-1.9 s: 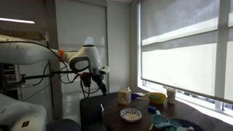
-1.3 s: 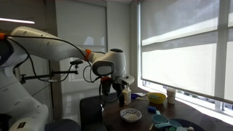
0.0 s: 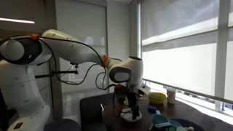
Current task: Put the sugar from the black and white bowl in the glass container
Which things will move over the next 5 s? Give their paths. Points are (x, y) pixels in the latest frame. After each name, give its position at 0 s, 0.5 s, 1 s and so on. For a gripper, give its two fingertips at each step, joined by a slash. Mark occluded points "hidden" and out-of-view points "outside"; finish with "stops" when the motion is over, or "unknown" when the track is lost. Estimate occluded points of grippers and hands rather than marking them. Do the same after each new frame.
black and white patterned bowl: (131, 115) (131, 115) (131, 115) (132, 110) (133, 106) (133, 103) (135, 93) (133, 83) (131, 78) stops
gripper: (134, 119)/(131, 108) (136, 125)/(132, 113) (135, 123)/(132, 117) (134, 121)/(134, 120) (138, 112)/(138, 111) (139, 107)/(138, 107) (142, 97)/(142, 97) (138, 84)/(138, 84) (135, 80)/(135, 80) (136, 77)/(135, 77) (136, 78)/(136, 78)

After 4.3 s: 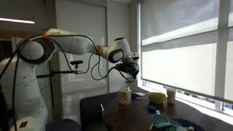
gripper: (136, 79)/(135, 79) (136, 77)/(135, 77) (135, 79)/(135, 79) (133, 79)/(133, 79) (132, 78)/(132, 78) (132, 76)/(131, 77) (131, 75)/(131, 76) (129, 75)/(129, 75) (128, 75)/(128, 75) stops

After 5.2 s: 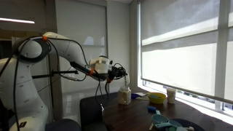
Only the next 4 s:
black and white patterned bowl: (127, 79) (127, 78) (129, 77) (135, 77) (136, 84) (134, 93) (135, 94) (136, 96) (137, 106)
gripper: (127, 74)/(127, 75) (127, 74)/(127, 74) (127, 73)/(127, 73) (136, 70)/(136, 70) (140, 90)/(139, 90) (137, 93)/(137, 93) (137, 95)/(137, 95) (139, 100)/(139, 100) (139, 110)/(139, 110)

